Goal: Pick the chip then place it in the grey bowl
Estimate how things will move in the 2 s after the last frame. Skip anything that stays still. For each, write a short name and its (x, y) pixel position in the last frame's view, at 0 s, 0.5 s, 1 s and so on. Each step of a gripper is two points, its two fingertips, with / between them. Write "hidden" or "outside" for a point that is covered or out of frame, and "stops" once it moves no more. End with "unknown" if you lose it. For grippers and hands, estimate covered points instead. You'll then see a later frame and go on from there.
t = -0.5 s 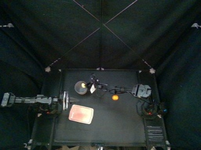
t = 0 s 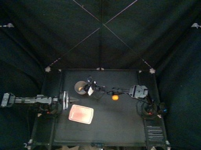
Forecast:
left gripper: (79, 100)/(79, 101) (79, 99)/(79, 100) (79, 97)/(79, 98) (79, 96)/(79, 97) (79, 95)/(79, 96)
right gripper: (83, 87)/(82, 90) (91, 90)/(90, 93) (103, 99)/(103, 101) (105, 102)/(105, 104) (107, 105)/(108, 107)

